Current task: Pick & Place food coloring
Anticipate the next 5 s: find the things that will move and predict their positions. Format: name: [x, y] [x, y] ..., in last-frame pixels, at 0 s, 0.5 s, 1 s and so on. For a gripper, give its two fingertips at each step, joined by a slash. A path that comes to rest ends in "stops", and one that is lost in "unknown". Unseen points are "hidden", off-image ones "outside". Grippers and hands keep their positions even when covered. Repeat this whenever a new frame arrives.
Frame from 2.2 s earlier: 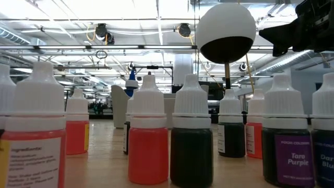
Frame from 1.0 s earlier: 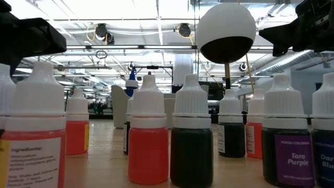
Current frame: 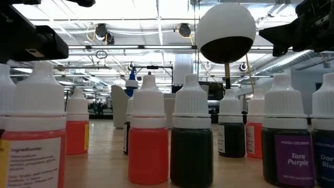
dark red food coloring bottle: hidden [28, 3] [68, 9] [118, 37] [152, 60] [182, 73] hidden hidden hidden hidden hidden
robot's left gripper: outside [12, 34]/outside [72, 8]/[67, 1] [114, 47]/[113, 43] [170, 47]/[170, 44] [183, 72]/[184, 72] [191, 89]/[192, 89] [189, 106]/[191, 107] [189, 113]/[190, 115] [195, 112]/[198, 114] [188, 62]/[193, 58]

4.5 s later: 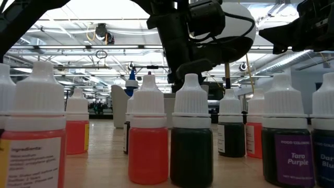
robot's left gripper: [195, 112]/[198, 114] [188, 62]/[193, 58] outside [94, 7]/[94, 6] [100, 18]/[100, 18] [90, 55]/[89, 55] [82, 48]/[82, 48] [79, 54]/[79, 54] [88, 56]/[87, 56] [88, 53]/[88, 53] [89, 49]/[89, 48]
robot's right gripper: [263, 41]/[263, 41] [262, 42]/[262, 42] [262, 43]/[262, 43] [262, 42]/[262, 42] [262, 43]/[262, 43] [262, 46]/[262, 46] [262, 48]/[262, 48] [262, 43]/[262, 43] [262, 36]/[262, 36] [261, 27]/[261, 27] [234, 8]/[234, 8]

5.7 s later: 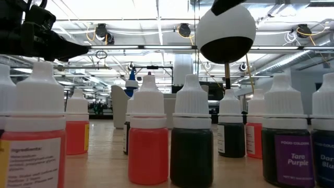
robot's right gripper: [213, 14]/[213, 14] outside [297, 15]/[291, 18] outside outside/[297, 77] outside/[283, 115] outside/[279, 107] outside/[287, 127] outside/[309, 139] outside/[308, 93] [282, 91]/[279, 91]

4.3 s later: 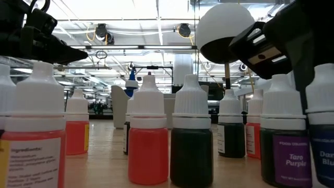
orange-red food coloring bottle: [260, 127] [260, 127] [260, 127] [260, 127] [260, 127] [259, 126] [248, 79] [231, 4] [192, 3] [173, 13] [165, 25]
robot's right gripper: outside/[311, 133] [323, 63]/[320, 64] [260, 71]/[243, 74] [267, 95]/[235, 95] [266, 123]/[237, 119] [249, 120]/[237, 119] [252, 74]/[245, 76] outside outside [169, 9]/[169, 11] [162, 22]/[162, 24]

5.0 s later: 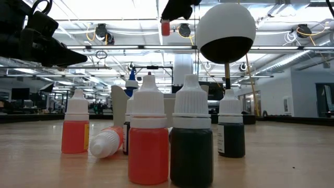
orange-red food coloring bottle: [165, 25] [167, 51] [169, 76] hidden hidden hidden hidden hidden hidden hidden hidden
robot's right gripper: [162, 22]/[162, 24] [168, 58]/[169, 59] [166, 75]/[166, 76] [169, 94]/[169, 94] [168, 109]/[169, 109] [171, 112]/[172, 112] [168, 111]/[170, 111] [168, 84]/[170, 85] [205, 21]/[205, 23] outside [266, 13]/[266, 13]

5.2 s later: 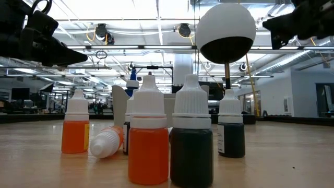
robot's left gripper: [89, 58]/[88, 58] [89, 59]/[88, 59] [88, 32]/[87, 31] outside outside [132, 15]/[129, 10] [115, 47]/[100, 30] [117, 48]/[87, 21] [99, 82]/[66, 70] [99, 107]/[63, 98] [94, 123]/[55, 117]
robot's right gripper: [267, 21]/[267, 21] [266, 33]/[266, 33] [266, 36]/[266, 36] [265, 28]/[265, 28] [265, 25]/[265, 25] [265, 26]/[265, 26] [265, 27]/[265, 27] [265, 28]/[265, 28] [265, 29]/[265, 29] stops

